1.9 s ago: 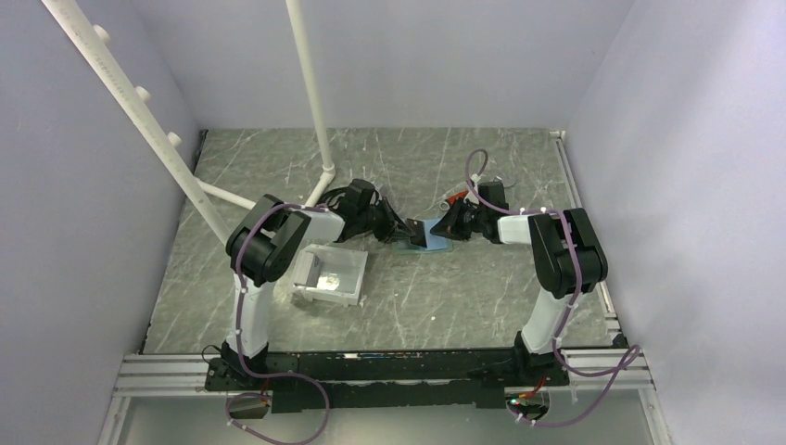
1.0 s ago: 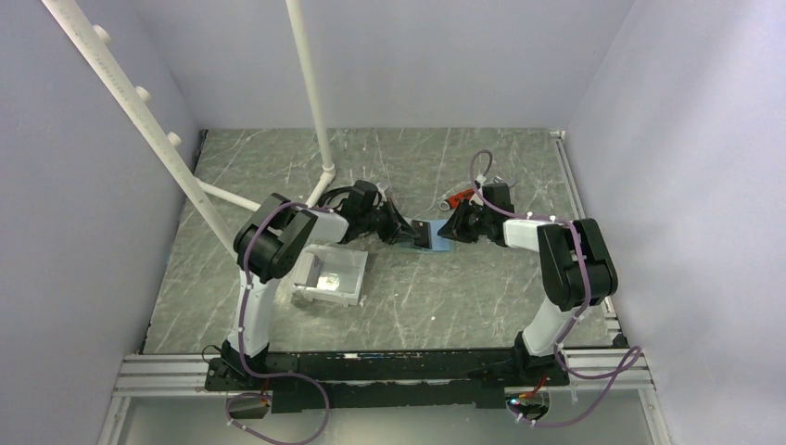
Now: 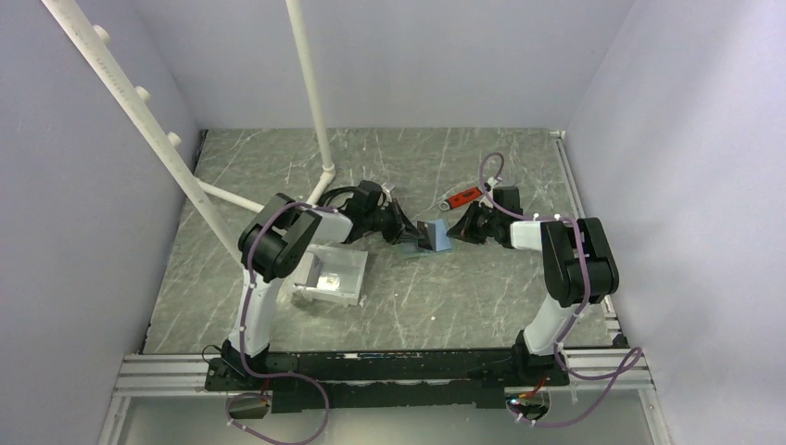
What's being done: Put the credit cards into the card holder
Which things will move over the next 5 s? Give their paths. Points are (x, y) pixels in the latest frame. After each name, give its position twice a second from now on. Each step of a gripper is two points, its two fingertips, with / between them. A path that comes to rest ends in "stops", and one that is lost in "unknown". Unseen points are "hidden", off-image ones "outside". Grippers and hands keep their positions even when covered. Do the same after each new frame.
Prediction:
robot's left gripper: (424, 238)/(424, 238) (424, 239)/(424, 239) (421, 237)/(421, 237) (423, 235)/(423, 235) (421, 237)/(430, 231) (420, 236)/(438, 230) (419, 237)/(442, 234) (423, 239)/(447, 236) (416, 240)/(437, 238) (420, 236)/(421, 236) (417, 239)/(417, 239)

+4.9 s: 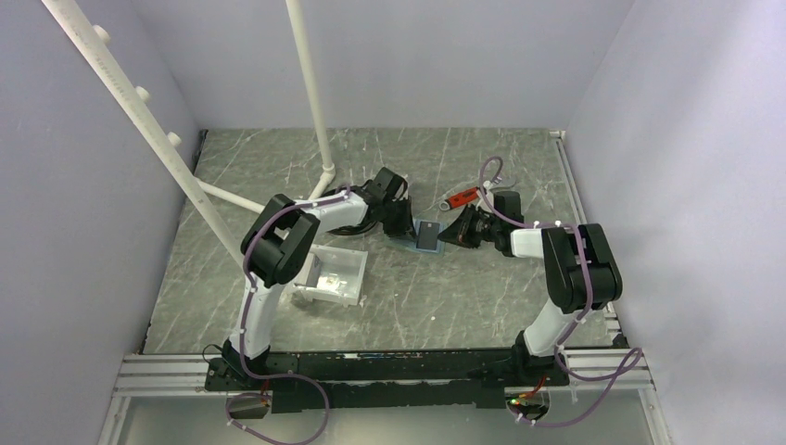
blue card holder: (416, 237) (416, 237) (416, 237) (415, 236) (412, 237) (411, 238) (427, 236) (436, 238) stops
black credit card: (427, 236) (427, 236) (427, 234) (422, 230) (408, 235) (399, 238) (416, 236) (426, 239) stops
robot's left gripper: (417, 239)/(417, 239) (417, 239)/(417, 239) (417, 239)/(417, 239) (415, 239)/(416, 239) (402, 236)/(409, 234) (357, 217)/(379, 215) (330, 238)/(358, 236) (303, 250)/(335, 249) (294, 263)/(319, 266) (293, 266)/(315, 270) (293, 267)/(310, 270)
robot's right gripper: (439, 236)/(440, 237) (438, 238)/(440, 240) (435, 236)/(437, 238) (430, 228)/(432, 231) (411, 232)/(413, 234) (406, 231)/(410, 234) (428, 233)/(432, 235) (437, 236)/(445, 238) (434, 238)/(442, 240) stops

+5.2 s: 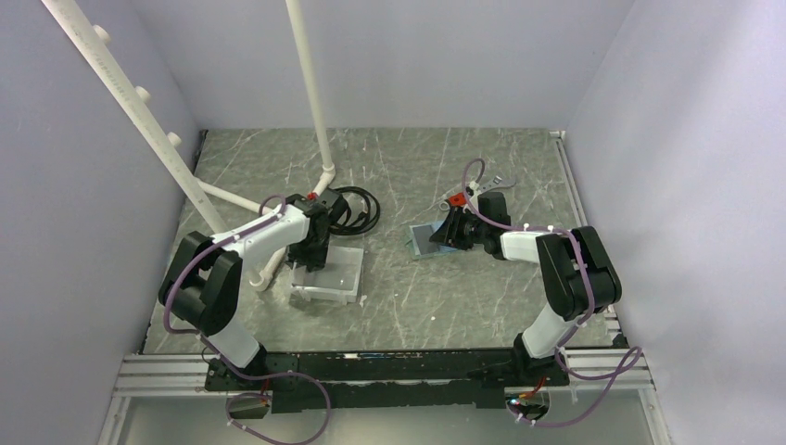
silver credit card: (306, 269) (305, 269) (303, 269) (303, 269) (302, 269) (302, 267) (332, 234) (385, 191) (398, 177) (401, 179) (405, 183)
white plastic tray: (328, 273) (327, 273) (323, 272) (322, 272) (317, 272) stops
robot's left gripper: (293, 266)/(309, 269) (296, 265)/(306, 267) (296, 265)/(306, 267) (291, 265)/(302, 267) (296, 264)/(297, 265) (299, 259)/(299, 259) (334, 218)/(334, 218) (382, 183)/(382, 183) (390, 172)/(390, 172) (395, 175)/(395, 175) (396, 176)/(396, 176)
robot's right gripper: (431, 238)/(438, 241) (431, 239)/(438, 241) (430, 239)/(437, 241) (429, 239)/(436, 241) (429, 239)/(436, 241) (429, 239)/(436, 242) (411, 239)/(423, 240) (403, 208)/(404, 210) (411, 196)/(410, 199) (417, 193)/(416, 196) (424, 192)/(422, 196)

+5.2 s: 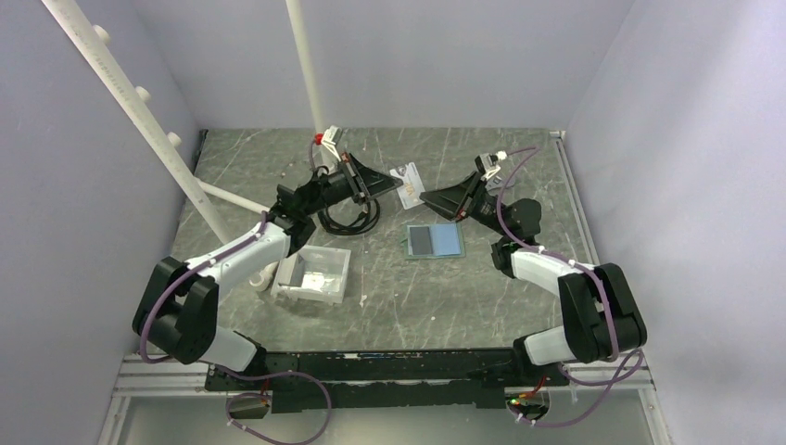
silver credit card: (408, 184) (431, 206) (445, 228) (445, 241) (445, 240) (441, 244) (437, 241) stops
robot's left gripper: (401, 181)/(401, 181) (394, 197)/(407, 188) (397, 247)/(421, 243) (394, 245)/(415, 243) (396, 242)/(410, 240) (398, 241)/(409, 240) stops
robot's right gripper: (421, 194)/(420, 195) (437, 201)/(437, 201) (456, 235)/(456, 235) (454, 244)/(454, 244) (452, 245)/(452, 245) (450, 249)/(450, 249) (445, 245)/(446, 245) (441, 244)/(441, 244) (441, 240)/(441, 240) (439, 241)/(443, 244) (446, 237)/(458, 242)

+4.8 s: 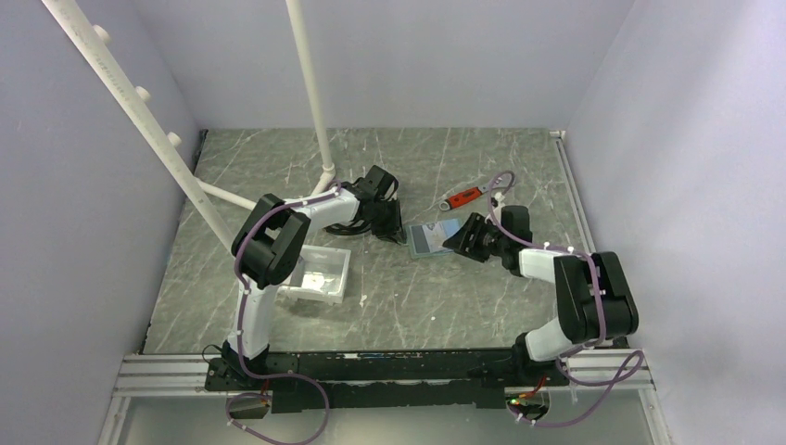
robot's left gripper: (402, 242)/(404, 242) (402, 242)/(404, 242) (402, 242)/(404, 242) (402, 242)/(404, 242) (404, 244)/(408, 243) (372, 228)/(400, 229) (283, 266)/(320, 268) (272, 266)/(306, 268) (279, 271)/(306, 272) (289, 271)/(316, 270) (284, 270)/(307, 270)
robot's right gripper: (445, 243)/(455, 249) (440, 231)/(450, 236) (428, 231)/(437, 234) (421, 234)/(429, 238) (428, 230)/(440, 234) (438, 222)/(452, 224) (431, 231)/(444, 232) stops

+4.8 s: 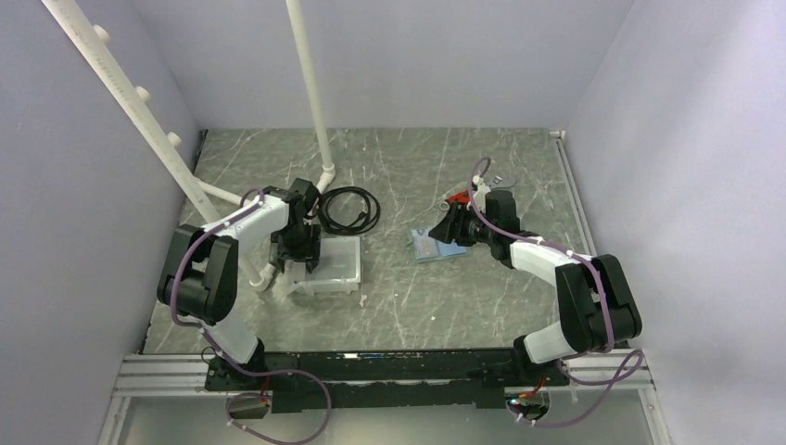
silver credit card: (297, 264) (296, 264) (295, 264) (296, 264) (294, 265) (292, 267) (291, 265) (289, 257) (332, 203) (410, 226) (426, 237)
white plastic tray: (324, 264) (321, 265) (318, 266) (318, 266) (317, 266) (313, 272) stops
robot's left gripper: (285, 271)/(310, 270) (281, 266)/(302, 266) (280, 265)/(299, 265) (277, 264)/(306, 265) (281, 264)/(299, 265) (284, 263)/(294, 264) (288, 262)/(290, 262) (290, 257)/(290, 257) (326, 210)/(326, 210) (412, 222)/(412, 222) (428, 232)/(428, 232)

